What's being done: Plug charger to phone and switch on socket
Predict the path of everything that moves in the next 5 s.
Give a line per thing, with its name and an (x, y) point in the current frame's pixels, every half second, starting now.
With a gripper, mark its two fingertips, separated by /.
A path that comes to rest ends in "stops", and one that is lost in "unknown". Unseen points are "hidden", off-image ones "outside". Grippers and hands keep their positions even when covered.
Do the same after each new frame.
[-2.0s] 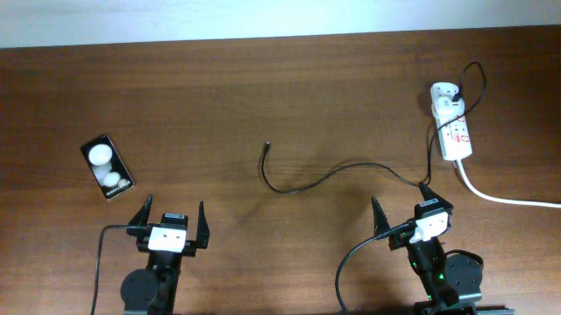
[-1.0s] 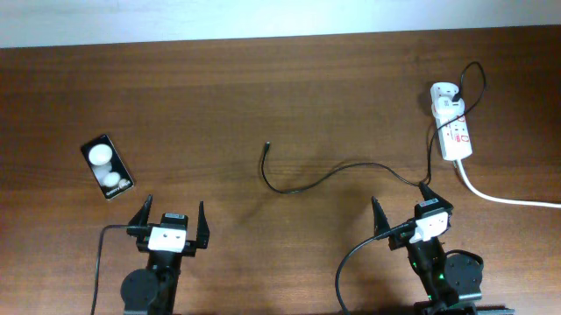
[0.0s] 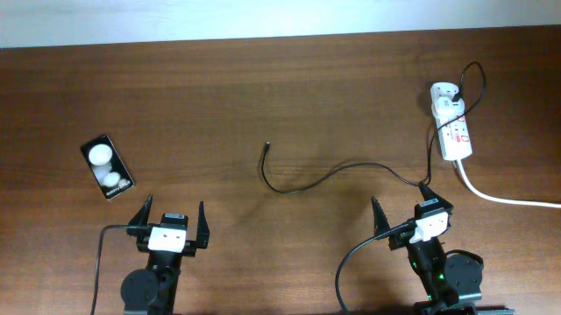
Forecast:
robot's left gripper: (153, 198)/(200, 203) (153, 198)/(200, 203) (153, 198)/(200, 203) (153, 198)/(200, 203) (152, 197)/(199, 201) (135, 180)/(188, 183) (129, 121)/(184, 125) (140, 123)/(191, 126) (142, 127)/(192, 131) (139, 129)/(189, 129) (88, 178)/(126, 151)
robot's right gripper: (374, 198)/(419, 183) (374, 198)/(419, 183) (374, 198)/(419, 183) (374, 198)/(419, 183) (374, 198)/(419, 183) (374, 197)/(419, 183) (375, 197)/(419, 183) (376, 200)/(418, 187) (381, 190)/(426, 183) (369, 160)/(412, 158) (367, 160)/(409, 159)

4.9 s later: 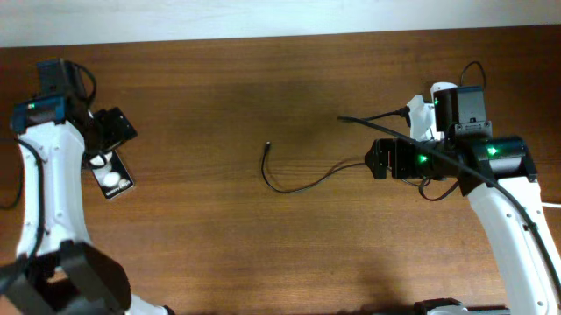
robot's left gripper: (87, 166)/(127, 140) (89, 187)/(124, 162) (94, 185)/(129, 165) (93, 183)/(129, 164) (92, 183)/(125, 161) (96, 184)/(125, 166) (102, 185)/(128, 168) (100, 186)/(130, 166) (97, 184)/(130, 163) (95, 181)/(130, 162) (99, 180)/(126, 165)

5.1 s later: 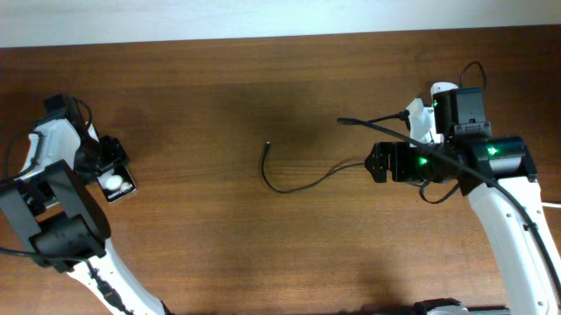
black Galaxy phone: (109, 171) (153, 156) (198, 142) (216, 128) (227, 126) (231, 132) (241, 128) (255, 122) (265, 116) (256, 110) (247, 104)
robot's left gripper: (100, 182)/(127, 167) (112, 165)/(136, 149) (178, 146)/(203, 137) (210, 141)/(236, 132) (218, 131)/(243, 119) (222, 141)/(247, 127) (238, 141)/(258, 117) (254, 136)/(268, 107) (261, 129)/(271, 97) (258, 126)/(264, 91) (238, 118)/(241, 83)

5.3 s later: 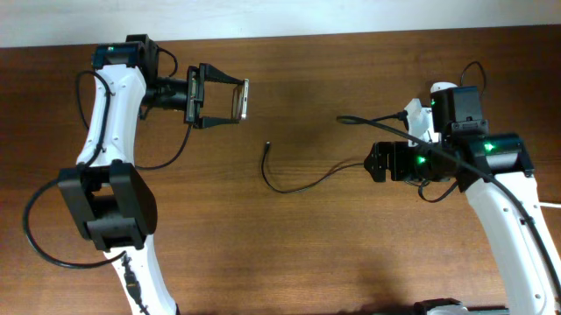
black Galaxy phone: (241, 101) (241, 101) (241, 102) (241, 102) (241, 102) (241, 103) (240, 104) (241, 106) (244, 119) (246, 133) (242, 133)
robot's left gripper: (239, 118)/(241, 83) (239, 118)/(241, 83) (238, 119)/(241, 85) (238, 119)/(240, 85) (238, 119)/(240, 85) (238, 119)/(240, 85) (238, 121)/(240, 86) (238, 122)/(242, 88) (241, 130)/(247, 97) (237, 150)/(253, 123) (233, 146)/(248, 120)
robot's right gripper: (367, 165)/(408, 164) (367, 165)/(408, 164) (367, 165)/(408, 164) (367, 165)/(408, 164) (367, 165)/(408, 164) (367, 165)/(408, 164) (367, 165)/(408, 164) (367, 165)/(408, 164) (367, 165)/(408, 164) (367, 164)/(408, 163) (317, 159)/(352, 153)

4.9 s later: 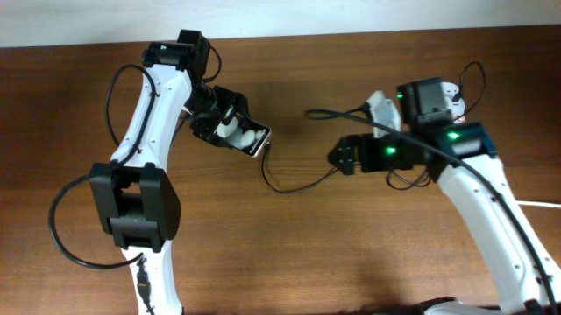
black Galaxy phone: (242, 134) (247, 133) (257, 134) (266, 134) (266, 134) (267, 136) (292, 132) (333, 124) (363, 113) (347, 94) (331, 74)
robot's left gripper: (233, 146)/(249, 120) (234, 146)/(246, 119) (255, 148)/(266, 120) (262, 148)/(273, 120) (262, 149)/(273, 121) (260, 151)/(273, 117) (254, 151)/(274, 113) (240, 141)/(267, 110) (274, 102)/(290, 79) (285, 85)/(291, 60) (293, 74)/(300, 47)
robot's right gripper: (332, 158)/(368, 154) (291, 140)/(326, 141) (269, 130)/(294, 144) (268, 132)/(277, 138) (267, 134)/(271, 136) (267, 134)/(267, 134) (302, 132)/(302, 132) (355, 135)/(356, 135) (366, 110)/(366, 110) (340, 90)/(340, 91) (330, 75)/(330, 75)

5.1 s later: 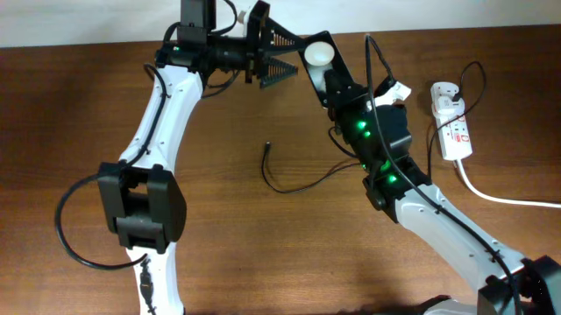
black Galaxy phone: (328, 70) (328, 62) (327, 60) (326, 57) (287, 74) (226, 94) (188, 102) (181, 103) stops
robot's left gripper: (298, 69)/(304, 44) (320, 53)/(325, 41) (331, 52)/(335, 45) (332, 47)/(333, 47) (297, 50)/(298, 50) (231, 91)/(231, 91) (200, 92)/(200, 92) (188, 93)/(188, 92) (188, 93)/(188, 93) (188, 93)/(188, 93) (191, 97)/(191, 97)
robot's right gripper: (329, 75)/(329, 75) (327, 68)/(327, 68) (325, 67)/(325, 67) (326, 65)/(325, 66) (302, 82)/(314, 111) (298, 169)/(332, 177) (294, 141)/(323, 142) (257, 150)/(274, 152) (259, 151)/(269, 153) (264, 157)/(264, 157) (270, 154)/(270, 154)

